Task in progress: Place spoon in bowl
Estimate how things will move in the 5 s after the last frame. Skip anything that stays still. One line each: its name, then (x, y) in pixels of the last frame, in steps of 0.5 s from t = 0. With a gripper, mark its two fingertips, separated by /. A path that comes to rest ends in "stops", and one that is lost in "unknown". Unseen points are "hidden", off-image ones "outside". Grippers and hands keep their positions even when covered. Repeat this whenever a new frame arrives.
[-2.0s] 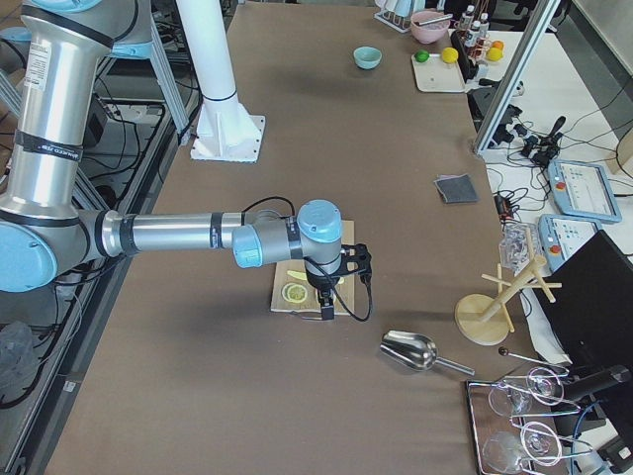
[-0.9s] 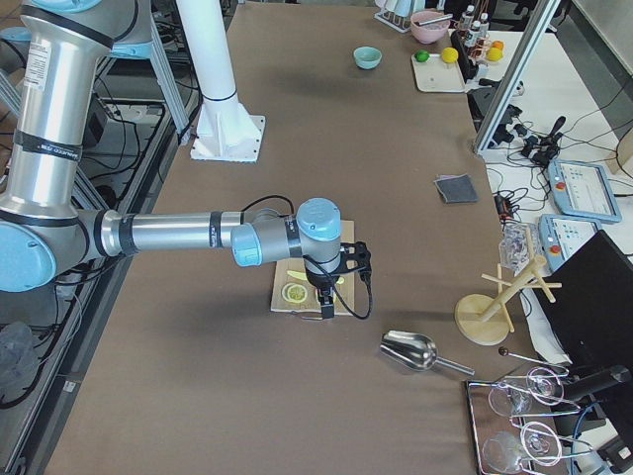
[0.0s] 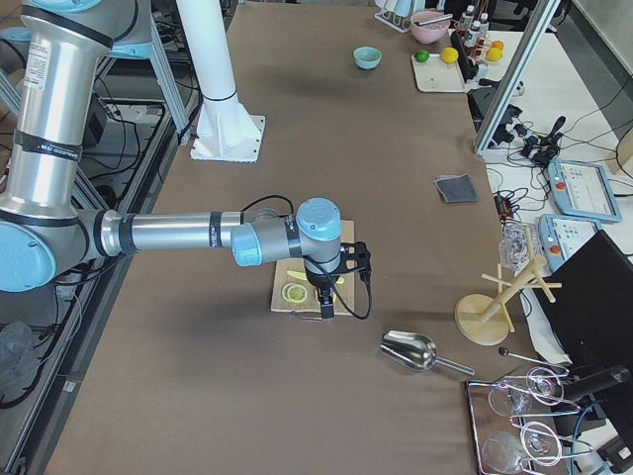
light green bowl: (367, 57) (367, 57) (367, 57) (367, 57) (367, 57) (367, 57) (367, 57) (367, 58) (368, 59) (368, 63) (365, 79)
robot's left gripper: outside outside outside/(346, 1) (358, 14)/(356, 22) (364, 31)/(363, 39) (366, 36)/(366, 44) (367, 43)/(366, 52) (367, 47)/(366, 54) (367, 51)/(367, 53) stops
robot's right gripper: (323, 282)/(327, 313) (323, 279)/(327, 311) (322, 274)/(328, 305) (318, 265)/(323, 296) (318, 264)/(323, 295) (318, 264)/(323, 295) (318, 263)/(323, 295) (317, 264)/(322, 295) (317, 264)/(322, 296) (320, 260)/(324, 292) (331, 229)/(332, 259)

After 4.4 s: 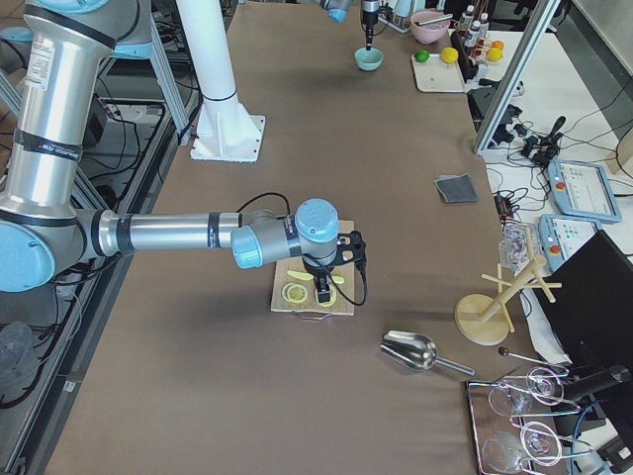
light green bowl: (369, 59) (366, 75) (363, 91) (360, 107) (354, 122) (348, 135) stops
white spoon: hidden hidden hidden (322, 253) (322, 253) (322, 253) (322, 253) (322, 253) (322, 251) (326, 235) (338, 192)
robot's left gripper: (367, 53)/(367, 53) (366, 53)/(366, 54) (364, 72)/(365, 72) (357, 100)/(357, 100) (348, 117)/(348, 118) (345, 127)/(345, 127) (345, 127)/(346, 128) (346, 126)/(347, 128) (345, 119)/(347, 126) (350, 100)/(351, 107) (355, 67)/(354, 75)
robot's right gripper: (318, 263)/(323, 294) (329, 236)/(331, 266) (335, 215)/(335, 241) (331, 216)/(330, 240) (328, 227)/(326, 250) (331, 237)/(329, 258) (338, 241)/(334, 260) (336, 246)/(333, 263) (334, 254)/(333, 259) (338, 236)/(337, 240) (352, 189)/(351, 193)

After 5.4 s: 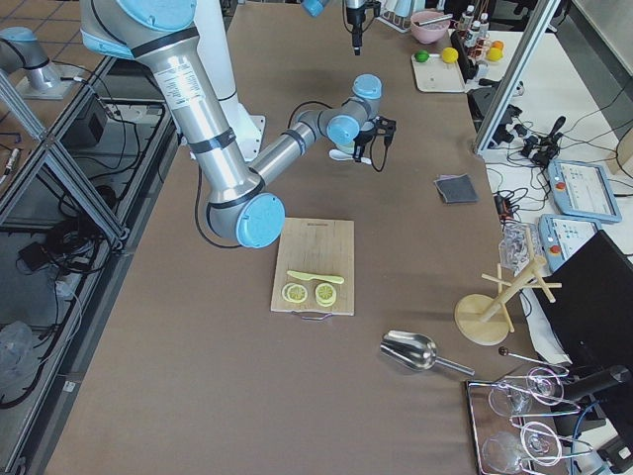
white spoon: (348, 157) (361, 143) (365, 137) (364, 137) hidden hidden hidden hidden hidden (356, 142) (356, 142)
robot's left gripper: (359, 50)/(357, 58) (361, 46)/(358, 54) (362, 48)/(360, 57) (366, 52)/(363, 61) (365, 53)/(362, 61) (369, 44)/(367, 52) (372, 7)/(368, 18) outside stops
robot's right gripper: (360, 158)/(359, 161) (373, 140)/(372, 143) (376, 138)/(375, 141) (374, 134)/(373, 137) (375, 130)/(371, 140) (378, 133)/(372, 150) (369, 181)/(370, 202) (353, 236)/(358, 262) (341, 256)/(347, 285) stops

